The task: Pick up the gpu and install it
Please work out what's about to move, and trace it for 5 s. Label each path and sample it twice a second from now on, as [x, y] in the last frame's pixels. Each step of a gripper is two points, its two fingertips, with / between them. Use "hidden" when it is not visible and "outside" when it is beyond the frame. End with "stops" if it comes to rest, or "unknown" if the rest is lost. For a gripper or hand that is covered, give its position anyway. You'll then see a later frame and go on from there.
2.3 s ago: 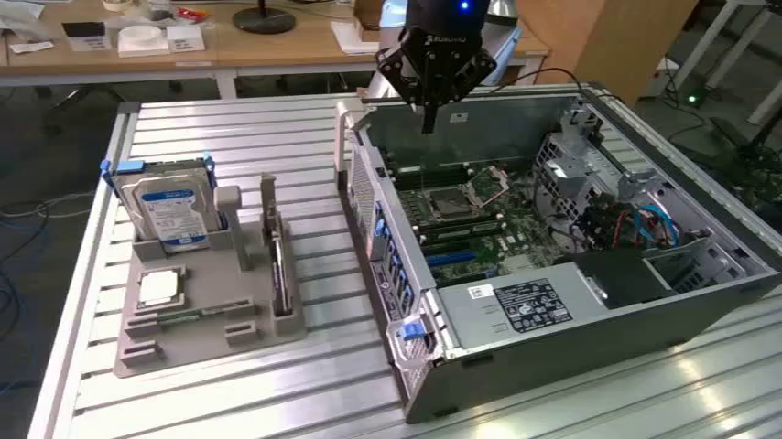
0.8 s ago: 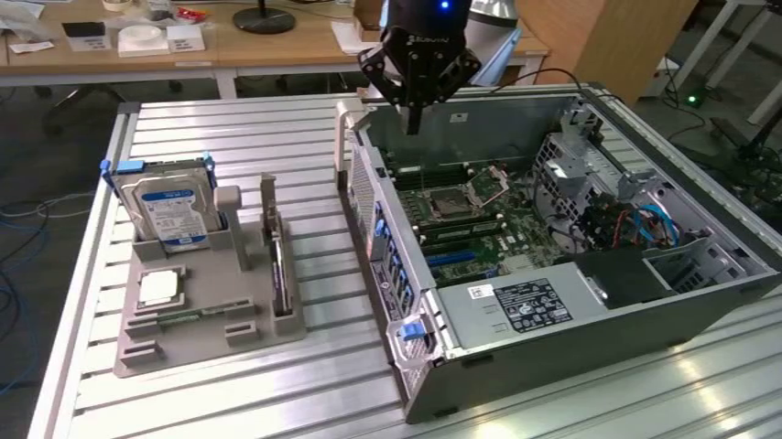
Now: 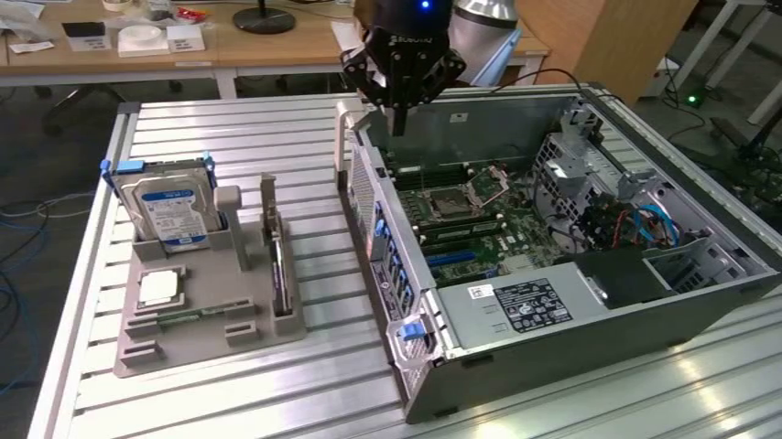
black two-finger gripper: [395, 135]/[401, 135] [384, 136]/[391, 136] [374, 137]/[380, 137] [364, 138]/[370, 138] [353, 139]/[359, 139] [341, 140]/[348, 140] [330, 140]/[336, 140] [318, 142]/[324, 142] [305, 143]/[312, 143] [293, 144]/[301, 144] [281, 145]/[288, 145]

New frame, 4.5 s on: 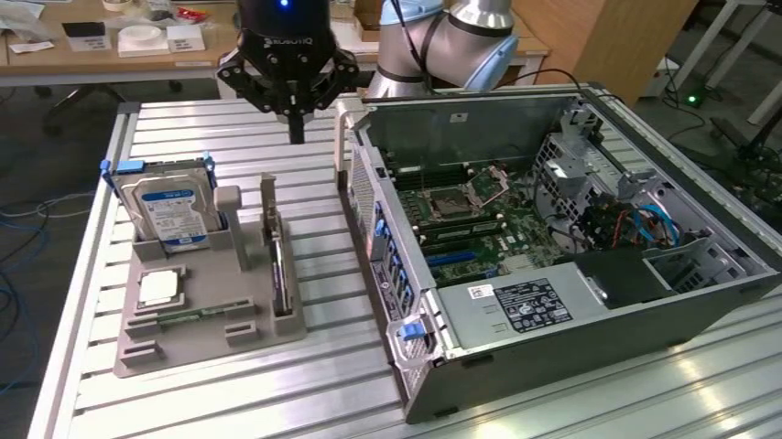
black two-finger gripper: [293, 144]/[301, 144] [281, 145]/[288, 145] [269, 146]/[276, 146] [257, 147]/[264, 147] [250, 148]/[257, 148] [249, 148]/[257, 148] [249, 148]/[257, 148] [248, 151]/[259, 150] [245, 159]/[264, 158] [242, 167]/[269, 165] [239, 176]/[274, 172]

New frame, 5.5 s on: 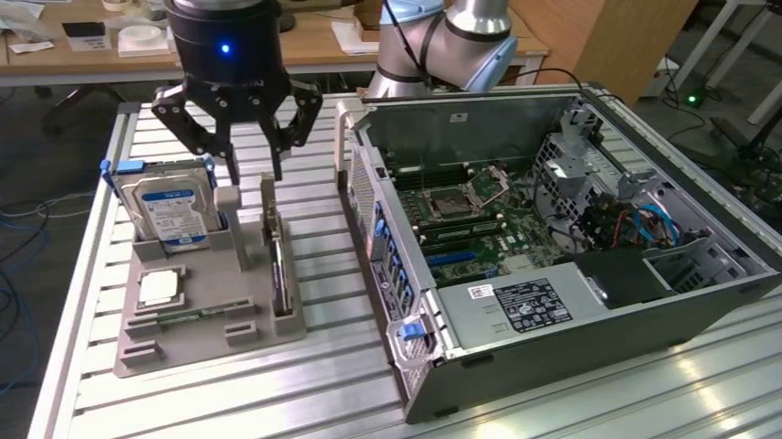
black two-finger gripper: [236, 184]/[279, 179] [236, 191]/[281, 185] [235, 197]/[283, 191] [235, 203]/[286, 197] [235, 210]/[288, 202] [236, 216]/[289, 209] [237, 222]/[290, 215] [239, 228]/[290, 221] [240, 234]/[292, 226] [242, 237]/[293, 230] [243, 241]/[293, 234]

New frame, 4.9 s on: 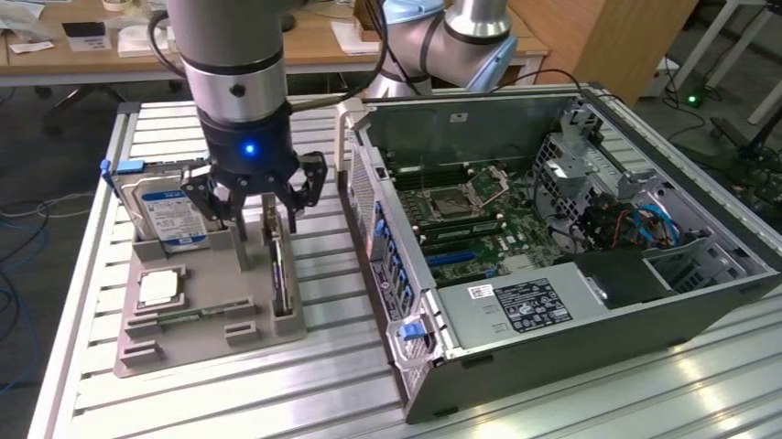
black two-finger gripper: [243, 240]/[293, 233] [245, 245]/[294, 237] [246, 250]/[295, 242] [247, 255]/[295, 248] [248, 261]/[296, 254] [249, 267]/[297, 260] [251, 271]/[297, 264] [252, 275]/[297, 268] stops

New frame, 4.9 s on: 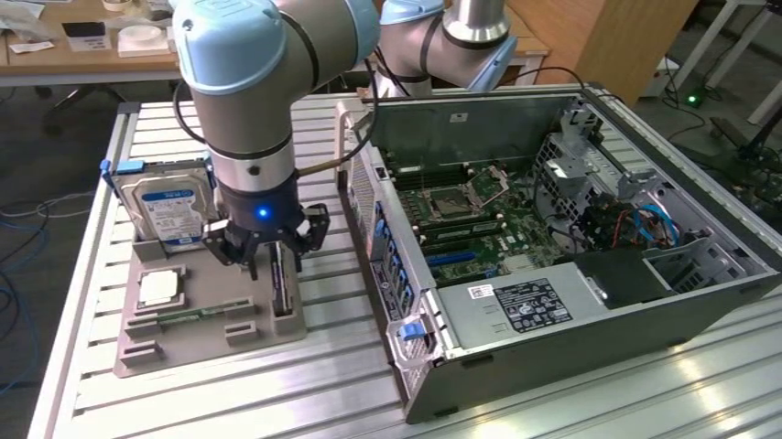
graphics card: [277, 262] [277, 262] [277, 262] [277, 262] [277, 262] [277, 262] [277, 262] [277, 261] [276, 257] [274, 249] [272, 239]
black two-finger gripper: [254, 279]/[299, 272] [259, 279]/[296, 274] [263, 279]/[293, 275] [265, 279]/[291, 276] [267, 279]/[289, 276] [268, 279]/[288, 276] [268, 279]/[288, 276] [267, 278]/[288, 275] [267, 274]/[287, 270] [265, 266]/[286, 262] [263, 256]/[284, 252]

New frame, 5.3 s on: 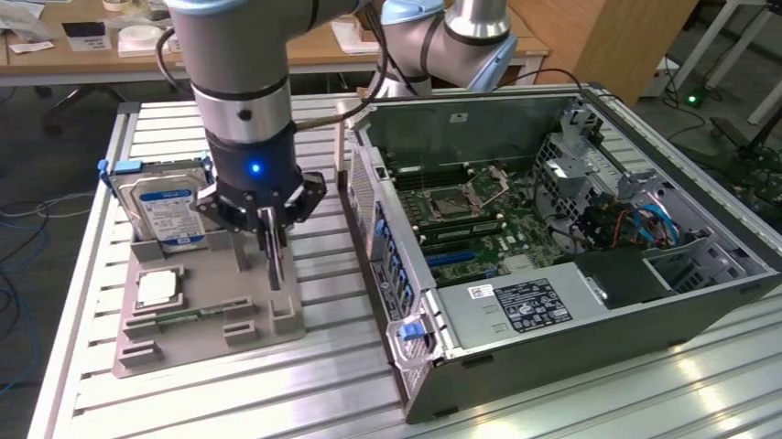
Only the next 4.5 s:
graphics card: [271, 233] [269, 221] [267, 209] [266, 196] [263, 182] [260, 166] [257, 148] [254, 133] [254, 124] [255, 124]
black two-finger gripper: [262, 250]/[283, 246] [259, 237]/[282, 234] [257, 225]/[280, 221] [255, 212]/[279, 209] [252, 198]/[277, 194] [249, 182]/[275, 179] [245, 166]/[273, 162] [242, 151]/[271, 147] [241, 143]/[270, 139] [242, 143]/[271, 139]

